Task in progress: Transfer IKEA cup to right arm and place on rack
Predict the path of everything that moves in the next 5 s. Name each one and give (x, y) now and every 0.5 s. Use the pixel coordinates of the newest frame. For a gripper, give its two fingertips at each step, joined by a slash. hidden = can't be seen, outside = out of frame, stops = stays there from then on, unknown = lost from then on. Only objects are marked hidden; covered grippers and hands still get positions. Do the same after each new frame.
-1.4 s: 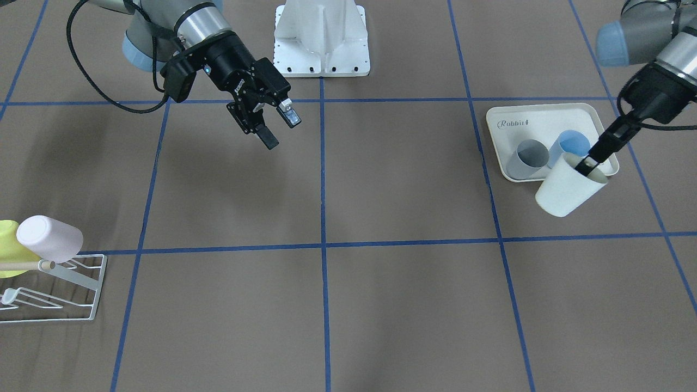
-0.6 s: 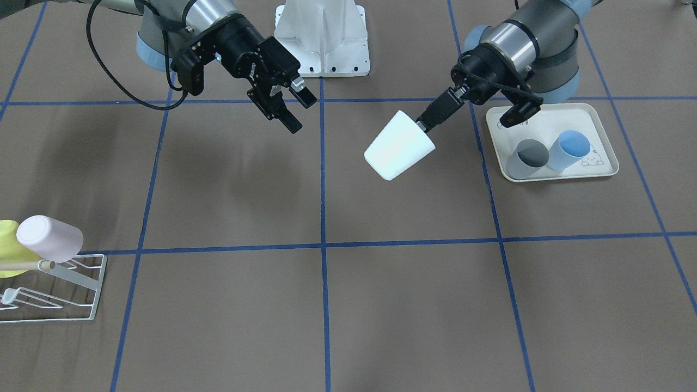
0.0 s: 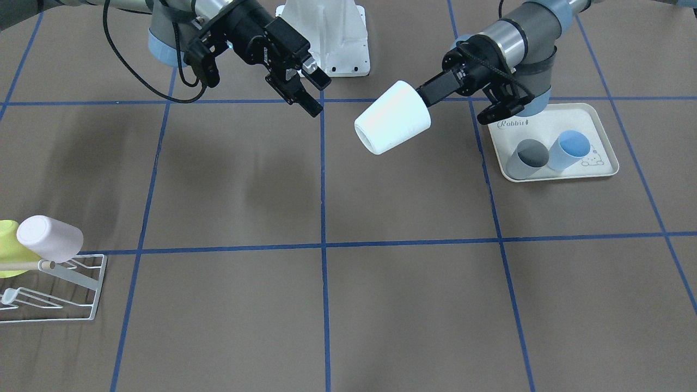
white cup: (393, 118) (377, 113) (361, 108) (349, 104) (341, 102) (334, 99) (331, 97) (328, 95) (326, 94) (309, 111) (265, 163)
robot's left gripper: (391, 118)/(391, 118) (368, 109)/(369, 108) (355, 107)/(355, 107) (350, 105)/(350, 105) (338, 100)/(339, 100) (334, 99)/(334, 98) (330, 97)/(331, 96) (328, 95)/(329, 95) (323, 94)/(328, 89) (330, 95)/(341, 77) (337, 105)/(345, 85)
robot's right gripper: (326, 88)/(318, 113) (327, 89)/(320, 113) (327, 91)/(320, 115) (327, 96)/(320, 119) (328, 97)/(320, 119) (328, 97)/(320, 119) (328, 97)/(320, 119) (328, 99)/(321, 120) (330, 104)/(324, 120) (321, 107)/(316, 124) (282, 161)/(271, 177)

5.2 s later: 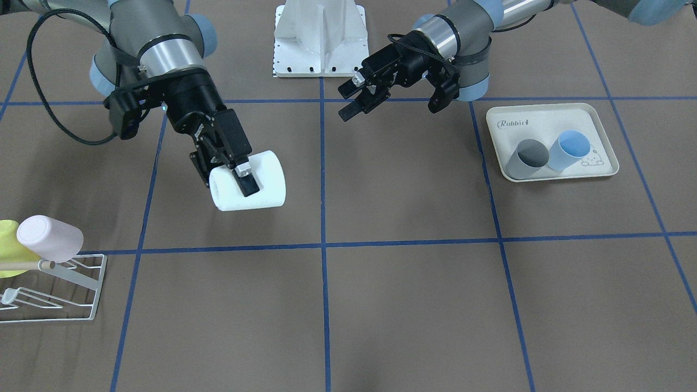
robot's left gripper: (341, 116)/(341, 94) (353, 128)/(329, 106) (405, 132)/(366, 119) (482, 141)/(435, 137) (539, 137)/(491, 134) (544, 137)/(497, 135) (545, 138)/(497, 135) (543, 137)/(495, 134) (542, 136)/(495, 133) (542, 136)/(495, 133) (550, 134)/(502, 131)
robot's right gripper: (253, 193)/(238, 206) (151, 274)/(118, 272) outside outside outside outside outside outside outside outside outside

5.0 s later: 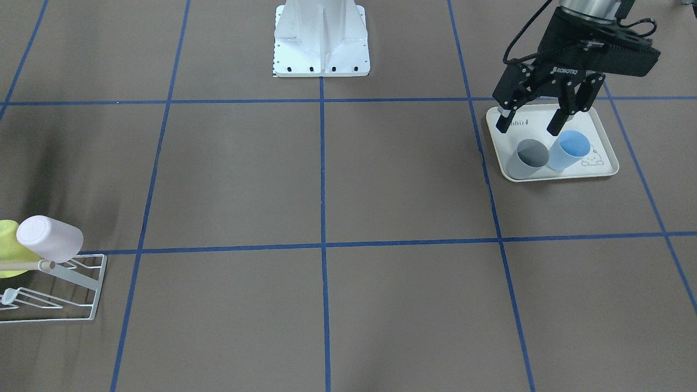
light blue cup: (567, 150) (567, 150) (567, 150) (567, 150) (567, 150) (567, 150) (567, 150) (568, 150) (575, 147) (582, 144) (583, 152)
robot's left gripper: (551, 134)/(504, 131) (603, 138)/(553, 135) (638, 139)/(587, 138) (639, 144)/(595, 142) (639, 152)/(601, 149) (630, 151)/(597, 152) (612, 149)/(579, 150) (605, 147)/(572, 148) (593, 146)/(570, 146) (588, 142)/(587, 142) (634, 133)/(633, 133)
robot's right gripper: outside outside outside (130, 182)/(98, 198) (208, 152)/(184, 170) (233, 144)/(209, 162) (235, 143)/(211, 161) (235, 144)/(211, 162) (236, 144)/(212, 162) (236, 144)/(212, 162) (241, 140)/(217, 159)

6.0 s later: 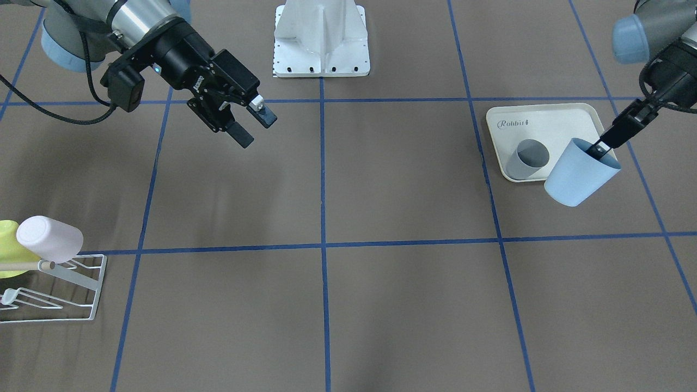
light blue cup: (579, 173) (528, 149) (484, 128) (457, 114) (430, 101) (415, 104) (405, 105) (395, 106) (385, 107) (383, 106) (326, 145)
robot's left gripper: (586, 161)/(586, 161) (524, 153)/(524, 153) (475, 120)/(476, 120) (436, 100)/(437, 99) (420, 99)/(421, 99) (406, 102)/(407, 101) (398, 105)/(398, 104) (385, 104)/(386, 103) (378, 103)/(379, 103) (373, 110)/(384, 105) (376, 109)/(400, 98)
robot's right gripper: (274, 124)/(252, 143) (336, 104)/(313, 125) (370, 96)/(347, 119) (388, 106)/(365, 129) (389, 103)/(368, 126) (390, 104)/(369, 126) (390, 104)/(370, 125) (390, 105)/(370, 126) (390, 110)/(371, 129) (390, 113)/(375, 128) (361, 130)/(348, 146)

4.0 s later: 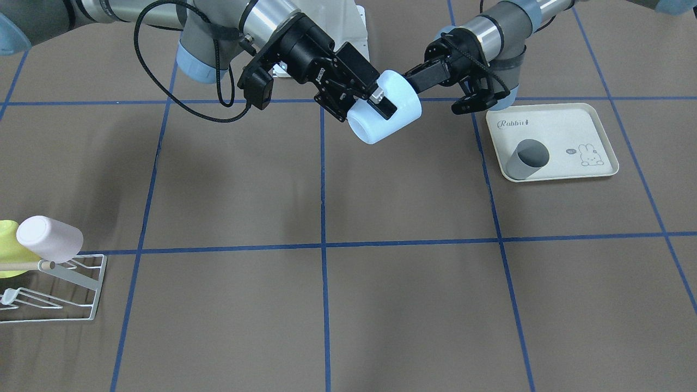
light blue cup: (384, 107) (383, 106) (321, 148) (249, 199) (160, 246) (57, 291) (0, 311) hidden hidden hidden hidden
robot's left gripper: (378, 103)/(379, 103) (373, 110)/(386, 104) (376, 109)/(400, 98) (384, 122)/(400, 105) (408, 128)/(399, 106) (448, 133)/(421, 122) (514, 136)/(481, 132) (531, 133)/(497, 129) stops
robot's right gripper: (391, 112)/(372, 130) (390, 113)/(375, 128) (357, 133)/(344, 149) (271, 196)/(254, 211) (183, 260)/(152, 267) (72, 306)/(28, 301) outside outside outside outside outside

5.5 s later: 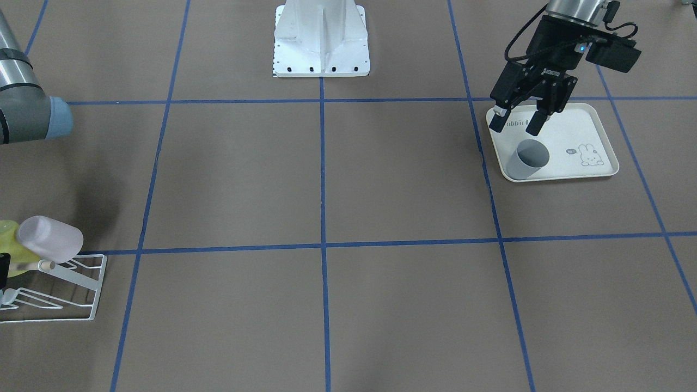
robot's left gripper: (531, 135)/(497, 131) (529, 133)/(495, 129) (528, 132)/(495, 127) (528, 131)/(495, 127) (544, 133)/(509, 129) (605, 131)/(564, 131) (609, 131)/(570, 136) (585, 153)/(554, 162) (568, 149)/(538, 158) (564, 146)/(534, 154) (555, 148)/(532, 154)
robot's right gripper: outside outside outside outside outside outside (92, 172)/(74, 193) (153, 155)/(138, 175) (167, 153)/(151, 173) stops

